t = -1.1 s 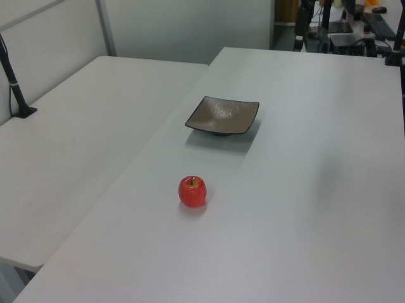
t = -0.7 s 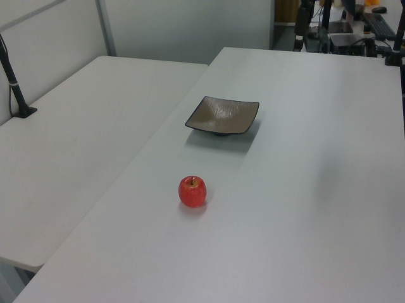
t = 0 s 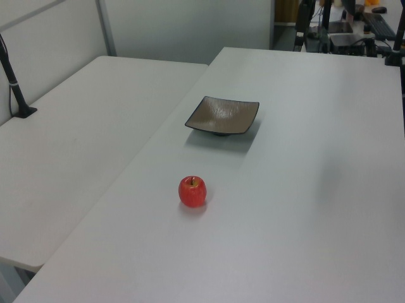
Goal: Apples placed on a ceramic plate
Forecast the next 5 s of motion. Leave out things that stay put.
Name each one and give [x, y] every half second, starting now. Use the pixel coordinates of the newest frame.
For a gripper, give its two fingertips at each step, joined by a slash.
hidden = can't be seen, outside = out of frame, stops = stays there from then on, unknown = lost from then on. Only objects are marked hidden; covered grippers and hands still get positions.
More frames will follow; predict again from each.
red apple: [192, 191] [192, 191] [192, 191] [192, 191] [192, 191] [192, 191] [192, 191] [192, 191] [192, 192] [191, 192] [188, 172]
robot gripper: [297, 50]/[300, 42] [295, 50]/[298, 40] [266, 39]/[273, 31] [223, 80]/[228, 63] [197, 126]/[203, 104] [184, 167]/[190, 146] [182, 186]/[190, 165] [184, 194]/[191, 174] [186, 199]/[192, 180] [187, 201]/[191, 185] [182, 180]/[188, 165]

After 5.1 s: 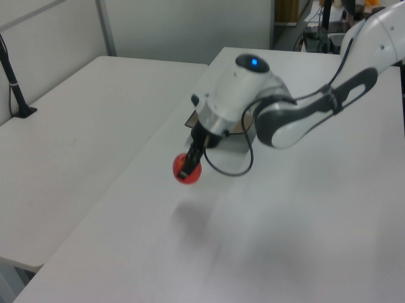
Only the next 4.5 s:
red apple: [187, 169] [210, 106] [231, 76] [228, 86] [222, 109] [221, 116] stops
robot gripper: [182, 177]/[188, 162] [205, 111]/[211, 99] [228, 81]/[231, 71] [225, 92]/[229, 81] [218, 114]/[222, 104] [217, 120]/[221, 110] [216, 110]/[221, 98] [229, 64]/[234, 55] [277, 35]/[282, 28] [296, 49]/[299, 41]

